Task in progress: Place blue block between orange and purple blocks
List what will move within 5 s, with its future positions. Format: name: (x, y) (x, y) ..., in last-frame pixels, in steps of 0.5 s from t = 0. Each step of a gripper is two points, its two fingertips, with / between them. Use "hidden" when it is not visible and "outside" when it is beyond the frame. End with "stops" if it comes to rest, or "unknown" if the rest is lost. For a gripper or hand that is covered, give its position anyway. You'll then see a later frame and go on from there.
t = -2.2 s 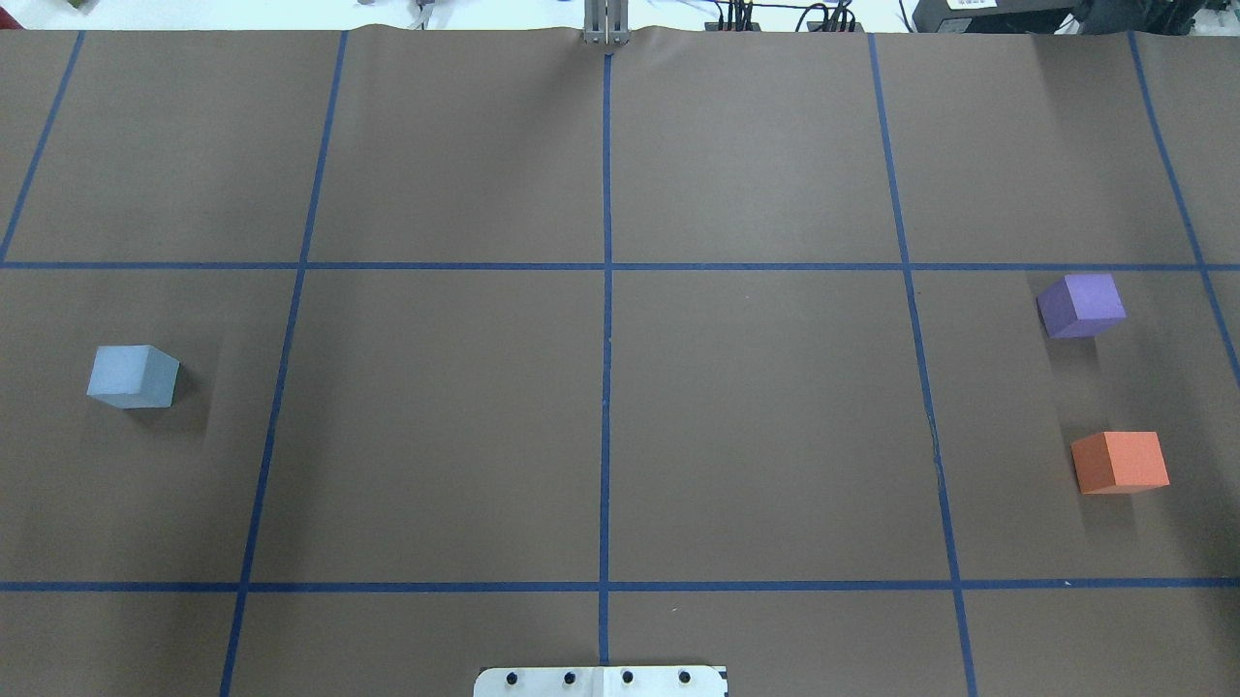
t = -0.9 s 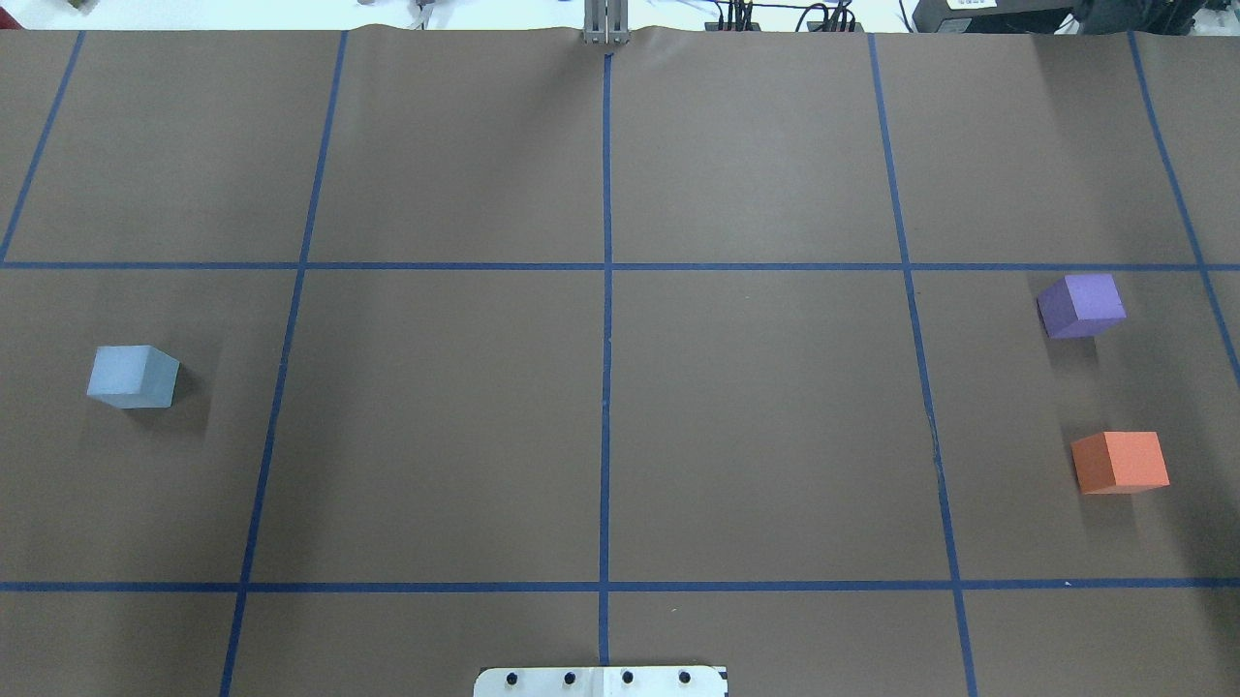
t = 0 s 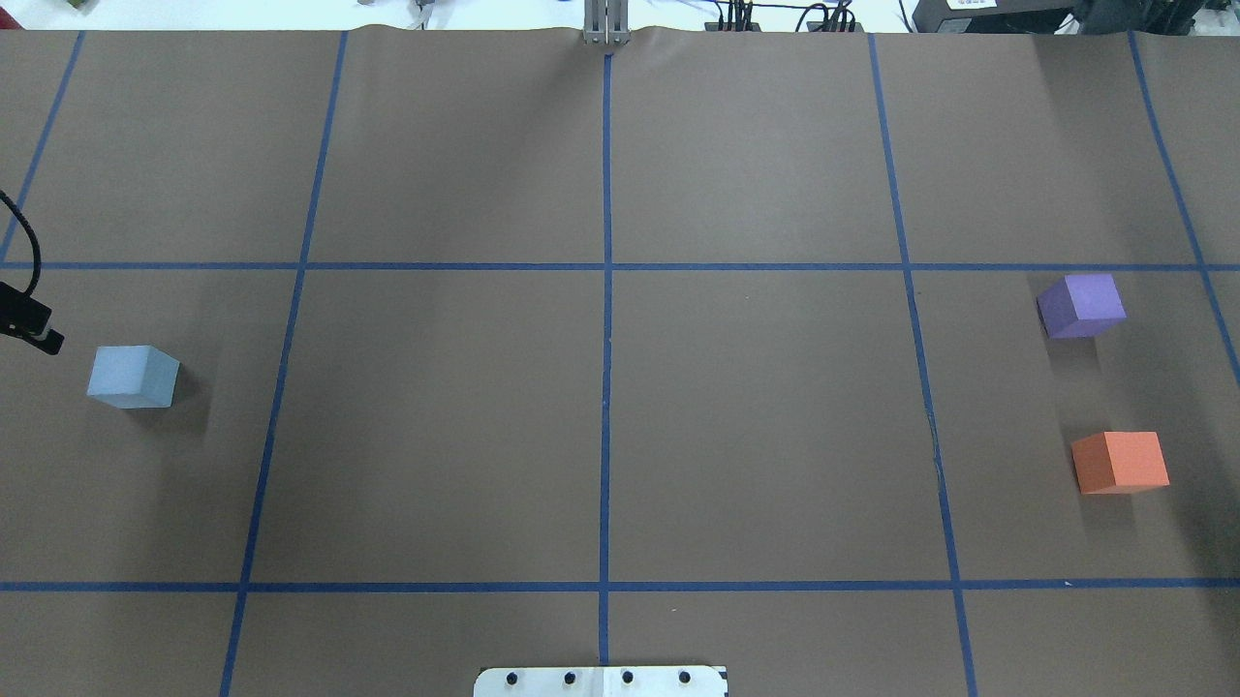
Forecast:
light blue block: (134, 376) (134, 376) (134, 376) (140, 377) (286, 370) (482, 364) (675, 395) (710, 394) (722, 395) stops
robot's left gripper: outside/(57, 348) (54, 373)/(131, 370) (87, 380)/(162, 380) (111, 381)/(178, 384) (196, 345)/(241, 349) (471, 369)/(520, 368) (650, 400)/(700, 397) (685, 400)/(732, 398) (697, 403)/(745, 403) (702, 367)/(780, 364) (586, 313)/(673, 303)
robot's right gripper: outside outside outside outside outside outside outside outside outside (1238, 342)/outside (1035, 308)/(1097, 307)

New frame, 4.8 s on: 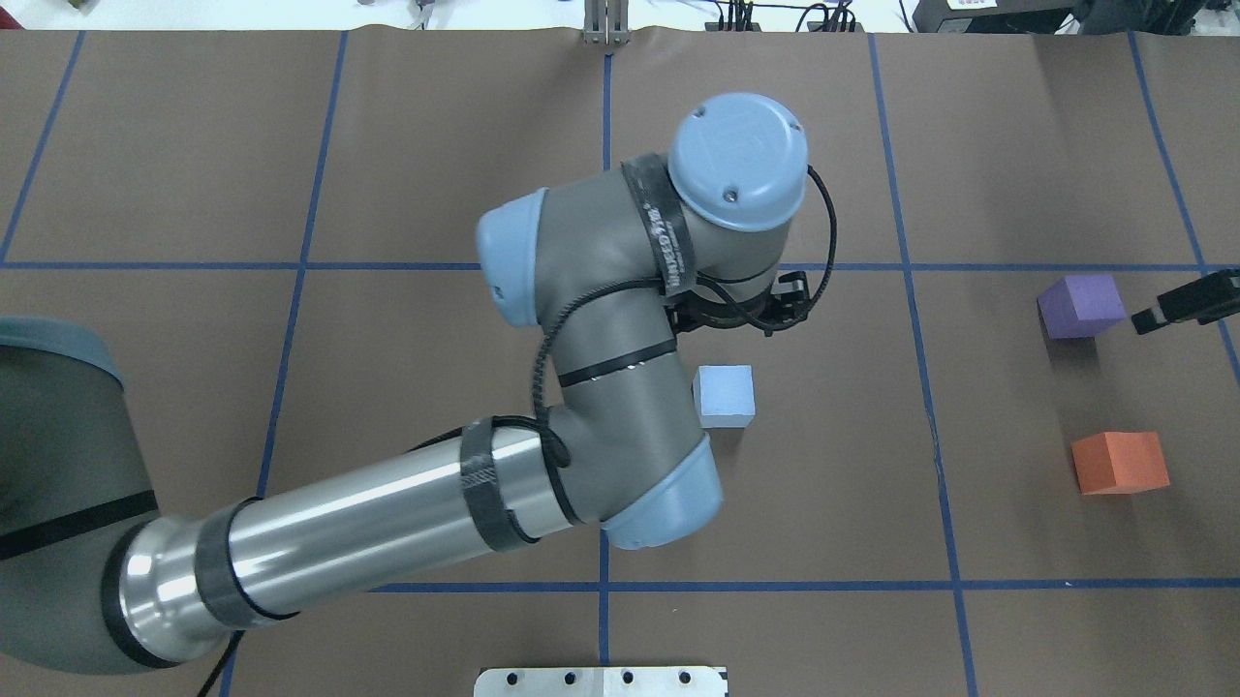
light blue block: (725, 395) (725, 395) (725, 395) (725, 395) (725, 395) (725, 395) (729, 396) (822, 351) (1042, 352) (1137, 376) (1127, 372)
robot's left gripper: (675, 336)/(760, 330) (451, 299)/(537, 294) (271, 296)/(356, 302) (260, 301)/(344, 308) (261, 303)/(344, 310) (262, 304)/(346, 311) (263, 306)/(347, 312) (253, 302)/(337, 308) (135, 302)/(221, 315) outside/(78, 319) outside/(5, 321)
robot's right gripper: (1150, 324)/(1207, 313) (940, 310)/(1006, 313) (777, 346)/(851, 354) (698, 357)/(773, 362) (691, 379)/(764, 374) (697, 396)/(766, 386) (699, 396)/(747, 389) (785, 347)/(833, 343) (1014, 348)/(1064, 341) (1103, 370)/(1153, 365) (1095, 366)/(1144, 363)

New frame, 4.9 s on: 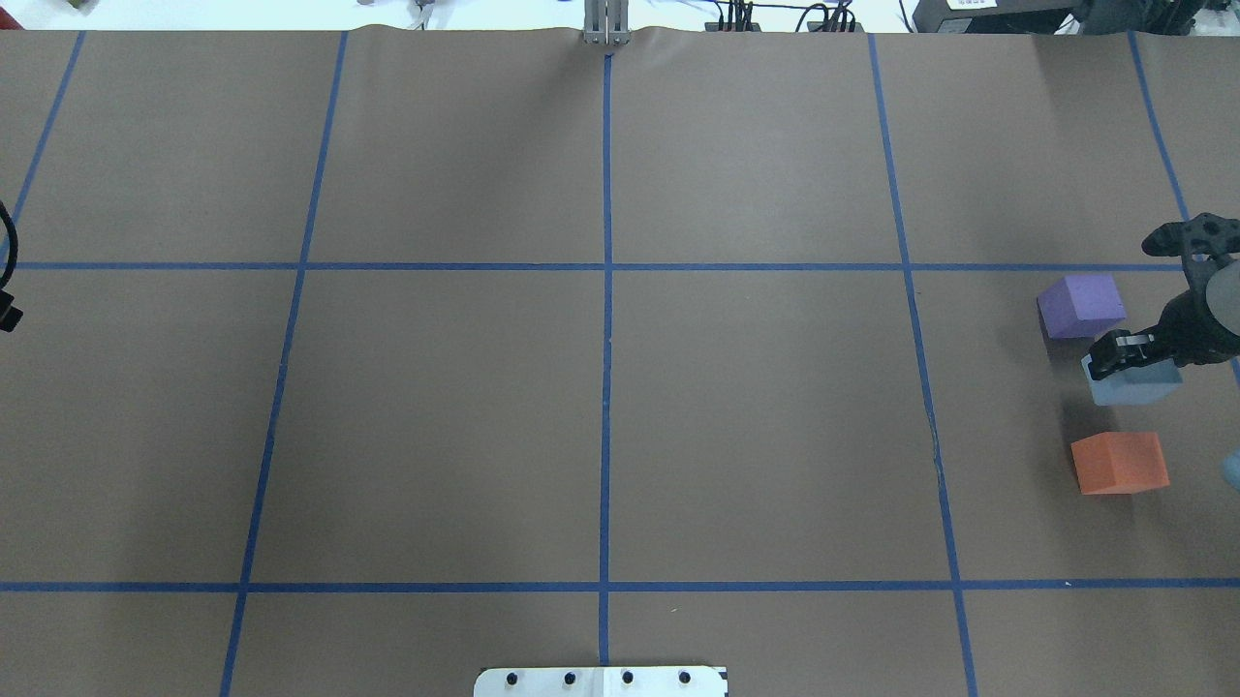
light blue block: (1131, 374) (1114, 368) (1103, 373) (1096, 379) stops
robot's left gripper: outside/(11, 320) outside outside outside outside outside outside outside outside outside outside
robot's right gripper: (1100, 369)/(1149, 366) (1083, 361)/(1130, 359) (1072, 372)/(1118, 369) (1066, 376)/(1112, 372) (1059, 375)/(1123, 370) (1083, 361)/(1155, 355) (1203, 323)/outside outside outside outside outside

